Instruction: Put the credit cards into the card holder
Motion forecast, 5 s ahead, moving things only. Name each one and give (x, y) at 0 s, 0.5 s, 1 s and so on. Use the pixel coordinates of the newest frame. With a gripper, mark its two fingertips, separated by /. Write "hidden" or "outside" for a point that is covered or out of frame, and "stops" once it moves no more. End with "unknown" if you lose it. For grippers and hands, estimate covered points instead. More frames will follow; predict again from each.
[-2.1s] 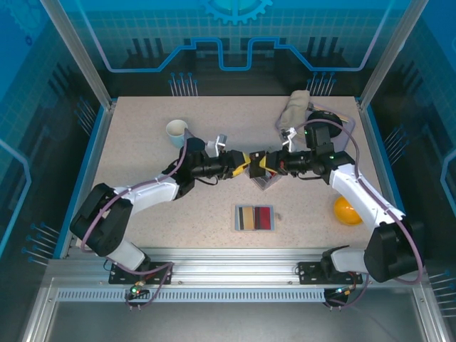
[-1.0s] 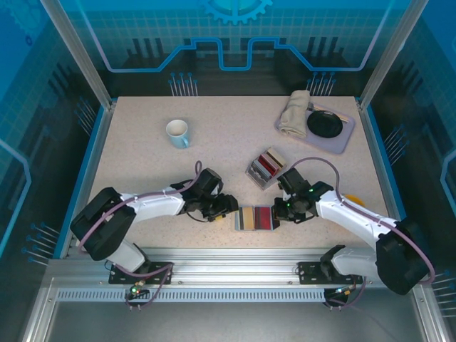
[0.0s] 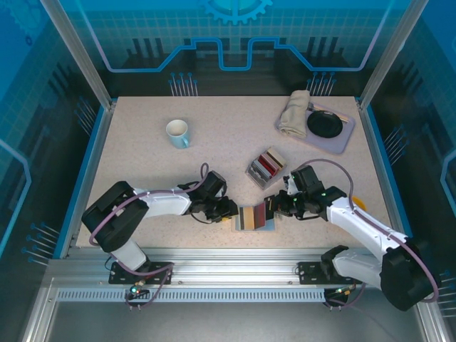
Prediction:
black credit card: (270, 207) (258, 209) (259, 213) (258, 214) (257, 215) (255, 215) (254, 216) (253, 217) (252, 218) (250, 220) (248, 219)
robot's right gripper: (271, 208)/(272, 208) (260, 208)/(261, 208) (262, 212)/(262, 212) (260, 215)/(260, 215) (258, 215)/(258, 215) (258, 216)/(258, 216) (257, 216)/(257, 216) (258, 217)/(258, 217) (253, 218)/(255, 219) (254, 220)/(258, 222) (252, 221)/(253, 222)

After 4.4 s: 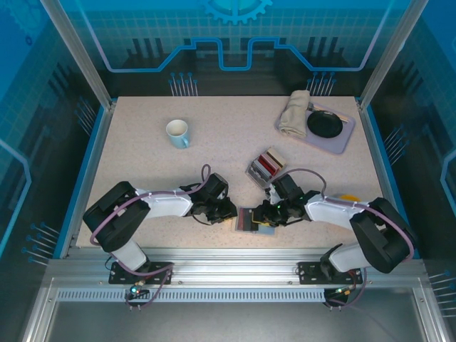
gold card with black stripe: (274, 160) (274, 160) (274, 160) (274, 160) (274, 160) (272, 161) (267, 168) stops
black VIP card: (259, 176) (259, 176) (259, 176) (259, 176) (259, 176) (258, 177) (251, 183) stops
clear plastic box of cards: (266, 168) (266, 168) (266, 168) (266, 168) (266, 168) (265, 169) (259, 176) stops
robot's left gripper: (232, 217)/(235, 216) (232, 217)/(236, 216) (232, 217)/(235, 215) (226, 211)/(232, 208) (232, 188)/(240, 183) (231, 183)/(239, 178) (233, 184)/(242, 178) (237, 185)/(244, 180) stops
robot's right gripper: (253, 220)/(258, 221) (253, 221)/(254, 222) (250, 219)/(252, 220) (267, 179)/(277, 183) (273, 145)/(287, 148) (260, 152)/(273, 157) (257, 160)/(272, 163) (264, 167)/(280, 162) (263, 169)/(278, 163) (264, 170)/(278, 163) (265, 168)/(274, 162)

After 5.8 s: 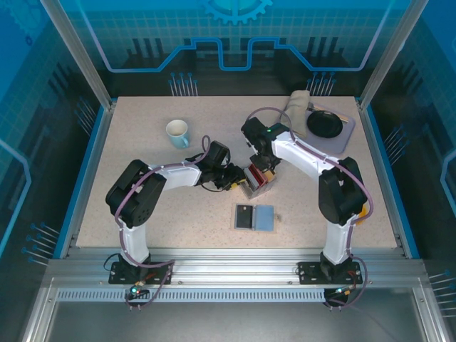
gold card with black stripe: (266, 170) (266, 169) (268, 166) (265, 167) (263, 168) (253, 186) (245, 207) (248, 214) (251, 217) stops
robot's left gripper: (238, 184)/(244, 180) (238, 184)/(244, 180) (231, 178)/(241, 170) (250, 173)/(255, 168) (254, 167)/(256, 166) (248, 177)/(248, 177) (242, 205)/(242, 205) (245, 211)/(246, 211) (248, 214)/(248, 214) stops
robot's right gripper: (267, 166)/(270, 164) (267, 162)/(268, 162) (275, 163)/(275, 163) (266, 164)/(266, 164) (266, 165)/(266, 166) (270, 184)/(281, 189) (270, 214)/(286, 215) (269, 216)/(282, 216) (272, 218)/(281, 219) stops

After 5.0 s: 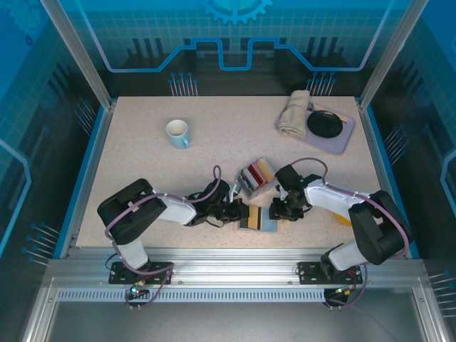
gold card with black stripe: (254, 218) (257, 219) (259, 219) (261, 220) (264, 220) (264, 220) (265, 220) (264, 220) (261, 219) stops
robot's left gripper: (250, 215)/(251, 215) (255, 216)/(256, 215) (254, 217)/(257, 216) (253, 218)/(255, 217) (259, 218)/(261, 218) (257, 219)/(260, 218) (257, 220)/(257, 220) (256, 220)/(258, 220) (245, 217)/(250, 216) (216, 198)/(226, 192) (207, 196)/(218, 189)
robot's right gripper: (273, 218)/(281, 219) (273, 218)/(281, 219) (273, 218)/(282, 219) (273, 218)/(281, 219) (274, 218)/(281, 219) (274, 218)/(282, 219) (275, 218)/(281, 219) (275, 217)/(282, 219) (274, 203)/(287, 204) (253, 181)/(262, 177) (246, 179)/(254, 174)

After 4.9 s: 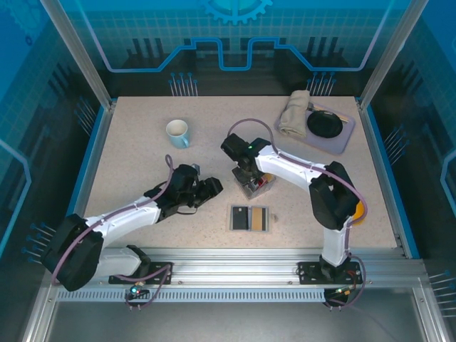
black VIP card: (247, 184) (247, 184) (246, 183) (245, 183) (245, 182) (242, 179) (249, 168) (248, 160) (242, 160) stops
robot's left gripper: (209, 195)/(221, 188) (204, 197)/(216, 189) (204, 198)/(216, 189) (204, 198)/(216, 189) (203, 198)/(216, 190) (203, 198)/(216, 190) (207, 195)/(219, 186) (229, 170)/(235, 158) (237, 159)/(239, 154) (238, 155)/(238, 154) (238, 153)/(238, 152)
robot's right gripper: (246, 179)/(254, 174) (246, 181)/(254, 175) (249, 179)/(254, 174) (250, 178)/(254, 175) (251, 176)/(253, 174) (251, 174)/(251, 174) (255, 168)/(255, 168) (254, 156)/(254, 156) (249, 156)/(249, 156) (247, 155)/(250, 157) (245, 155)/(246, 156)

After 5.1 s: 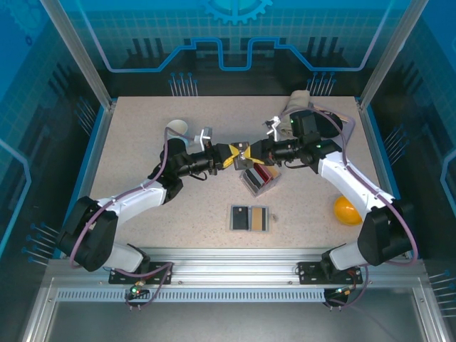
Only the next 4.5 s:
black credit card: (242, 157) (240, 159) (232, 170) (221, 182) (221, 182) (221, 182) (228, 177) (241, 166) (244, 166) (253, 171)
black VIP card: (242, 156) (248, 155) (251, 164) (254, 177) (252, 178) stops
robot's left gripper: (238, 153)/(238, 151) (237, 155)/(238, 153) (221, 172)/(221, 172) (216, 180)/(216, 179) (216, 180)/(216, 180) (216, 180)/(216, 180) (223, 176)/(223, 176) (240, 163)/(240, 163) (241, 163)/(241, 162) (232, 176)/(238, 169)
robot's right gripper: (246, 155)/(247, 157) (250, 155)/(252, 156) (257, 161)/(258, 161) (256, 172)/(257, 172) (254, 173)/(256, 172) (253, 175)/(256, 174) (253, 171)/(260, 169) (245, 167)/(251, 169) (249, 165)/(250, 165) (257, 168)/(257, 168)

